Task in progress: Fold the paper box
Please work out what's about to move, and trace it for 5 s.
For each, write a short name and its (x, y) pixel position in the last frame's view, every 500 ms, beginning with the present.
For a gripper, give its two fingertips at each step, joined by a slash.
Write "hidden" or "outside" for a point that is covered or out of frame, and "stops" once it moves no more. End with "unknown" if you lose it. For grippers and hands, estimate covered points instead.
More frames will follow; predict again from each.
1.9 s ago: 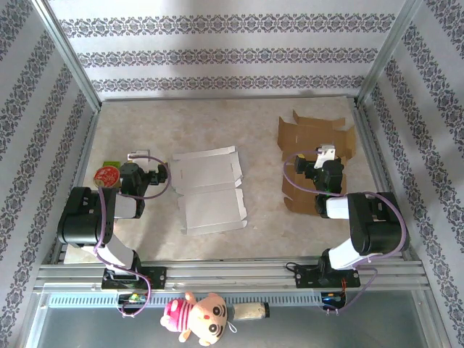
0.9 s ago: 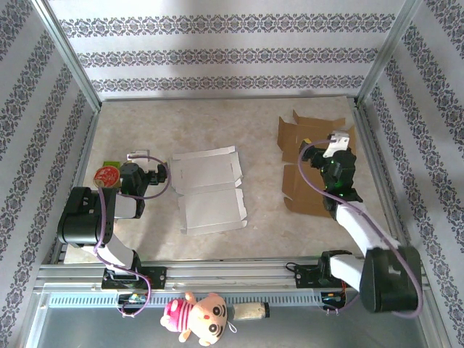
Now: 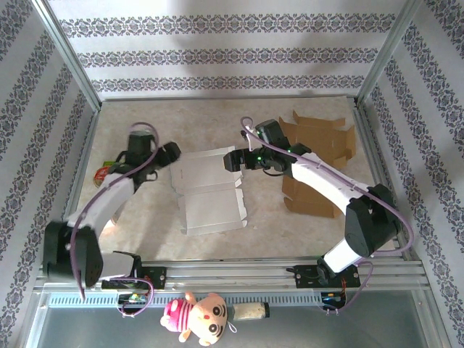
white and blue paper box: (208, 191) (217, 188) (225, 184) (231, 179) (236, 174) (238, 172) (239, 170) (240, 170) (237, 167) (240, 164) (243, 161)
robot's left gripper: (159, 158)/(175, 150) (174, 181)/(175, 180) (197, 164)/(197, 164) (204, 154)/(204, 154) (205, 151)/(205, 151) (207, 149)/(207, 149) (207, 149)/(207, 149) (208, 149)/(208, 149) (206, 142)/(212, 146) (194, 136)/(201, 135) (207, 138)/(211, 133)
robot's right gripper: (226, 163)/(245, 160) (230, 164)/(249, 160) (243, 131)/(256, 114) (245, 145)/(248, 137) (247, 142)/(248, 141) (246, 139)/(246, 139) (254, 144)/(261, 124) (254, 137)/(256, 130) (249, 130)/(249, 130) (254, 135)/(254, 135) (251, 131)/(251, 130)

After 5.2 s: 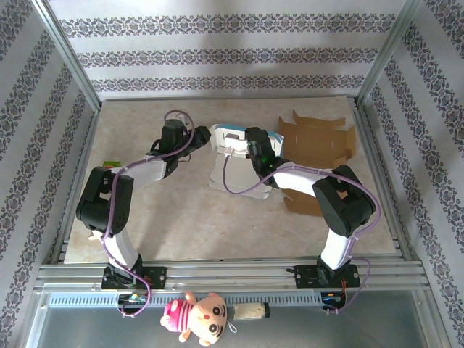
white and blue paper box: (244, 160) (244, 161) (243, 162) (242, 162) (241, 165) (237, 171) (235, 173) (234, 174) (237, 176) (237, 178) (236, 180)
robot's left gripper: (201, 136)/(208, 132) (208, 137)/(217, 140) (215, 141)/(215, 141) (222, 142)/(222, 142) (221, 147)/(221, 147) (225, 148)/(225, 148) (227, 149)/(227, 149) (227, 149)/(227, 149) (227, 149)/(228, 150) (218, 141)/(227, 144) (202, 131)/(208, 136)
robot's right gripper: (251, 130)/(251, 130) (250, 131)/(250, 131) (250, 132)/(250, 132) (252, 133)/(252, 133) (245, 148)/(248, 136) (241, 137)/(255, 121) (244, 121)/(253, 126) (234, 136)/(241, 140) (237, 140)/(243, 142) (237, 142)/(242, 143) (235, 145)/(240, 145)

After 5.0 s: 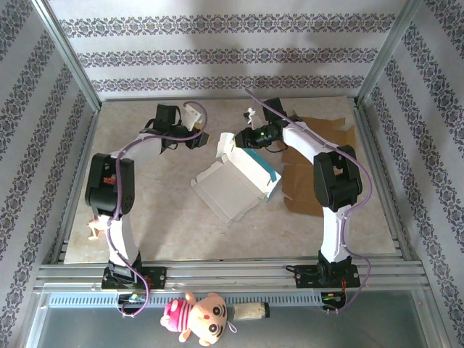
robot's left gripper: (203, 131)/(209, 136) (217, 139)/(219, 144) (220, 145)/(222, 151) (224, 146)/(229, 155) (225, 143)/(231, 152) (230, 145)/(233, 148) (226, 144)/(232, 149) (214, 155)/(222, 158) (215, 161)/(223, 163) (222, 167)/(225, 168) (218, 168)/(224, 172)

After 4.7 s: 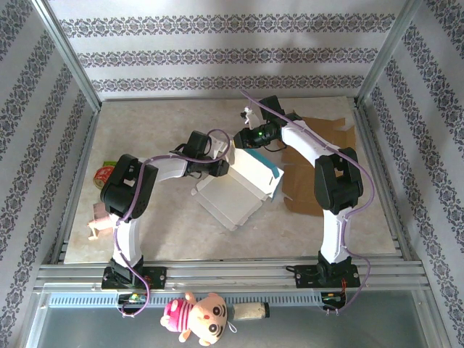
white and blue paper box: (237, 186) (236, 186) (236, 186) (236, 185) (237, 185) (239, 185) (240, 181) (242, 177) (244, 173) (244, 176) (244, 181)
robot's left gripper: (224, 167)/(228, 169) (210, 150)/(218, 154) (215, 137)/(221, 141) (222, 149)/(222, 149) (220, 150)/(220, 150) (221, 147)/(221, 147) (220, 149)/(220, 149) (226, 149)/(229, 152) (224, 147)/(228, 151) (228, 150)/(228, 150) (228, 150)/(228, 150)
robot's right gripper: (234, 145)/(238, 145) (234, 145)/(238, 145) (233, 146)/(237, 146) (232, 146)/(238, 145) (249, 139)/(264, 133) (249, 161)/(255, 155) (252, 162)/(252, 162) (253, 153)/(253, 153) (253, 154)/(254, 153) (247, 155)/(254, 147) (248, 146)/(248, 146)

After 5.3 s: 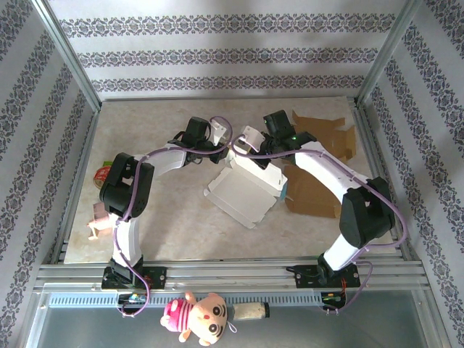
robot's left gripper: (227, 151)/(227, 151) (227, 153)/(228, 153) (228, 154)/(228, 154) (229, 153)/(229, 153) (229, 153)/(229, 153) (231, 155)/(231, 155) (232, 156)/(235, 158) (234, 153)/(234, 153) (244, 147)/(244, 147) (239, 148)/(246, 152) (212, 137)/(218, 142)
robot's right gripper: (248, 154)/(248, 154) (249, 155)/(251, 151) (238, 144)/(248, 135) (253, 141)/(262, 144) (251, 149)/(259, 152) (250, 155)/(256, 157) (248, 156)/(254, 157) (249, 153)/(255, 153) (251, 148)/(257, 149) (254, 155)/(258, 154) (252, 159)/(256, 158)

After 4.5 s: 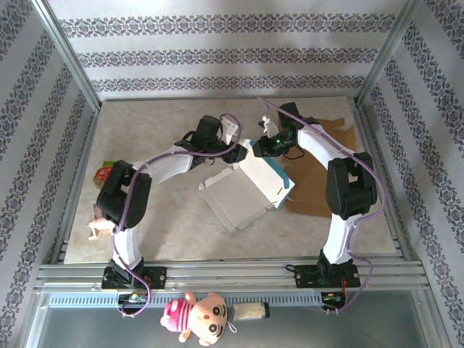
white and blue paper box: (246, 186) (246, 188) (246, 190) (246, 191) (246, 192) (246, 192) (242, 193) (240, 193) (241, 193) (244, 196) (246, 199)
robot's left gripper: (239, 148)/(246, 152) (212, 137)/(218, 141) (225, 141)/(227, 145) (235, 153)/(235, 156) (240, 159)/(241, 163) (242, 160)/(243, 164) (243, 161)/(243, 161) (245, 161)/(245, 162) (246, 159)/(247, 162) (244, 166)/(246, 170) (242, 171)/(244, 175)

